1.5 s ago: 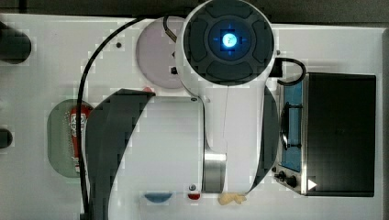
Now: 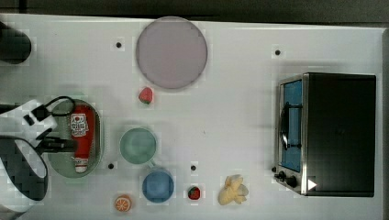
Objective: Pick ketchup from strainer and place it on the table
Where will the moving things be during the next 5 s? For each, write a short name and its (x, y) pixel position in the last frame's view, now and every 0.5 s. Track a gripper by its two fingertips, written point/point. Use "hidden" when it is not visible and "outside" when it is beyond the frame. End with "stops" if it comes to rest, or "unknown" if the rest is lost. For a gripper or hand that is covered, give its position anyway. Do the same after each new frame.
red ketchup bottle: (82, 136) (82, 136) (82, 136) (82, 136) (83, 137) (90, 127) (102, 107) hidden hidden (215, 130) hidden
gripper: (71, 145)/(36, 142) (66, 137)/(34, 137) (85, 143)/(56, 141) (90, 146)/(65, 143) (89, 143)/(70, 142) (91, 144)/(71, 142) (81, 121)/(58, 115) (161, 97)/(141, 87) (230, 118)/(214, 104) (220, 133)/(205, 121) (213, 135)/(192, 122)

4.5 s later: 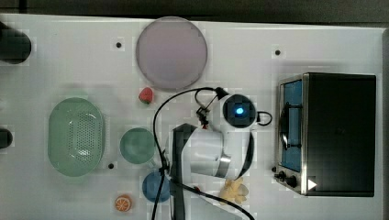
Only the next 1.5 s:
red ketchup bottle: (215, 130) hidden hidden (203, 129)
gripper: (221, 133)/(206, 121) (213, 135)/(192, 122) (222, 121)/(198, 105) (234, 108)/(203, 78)

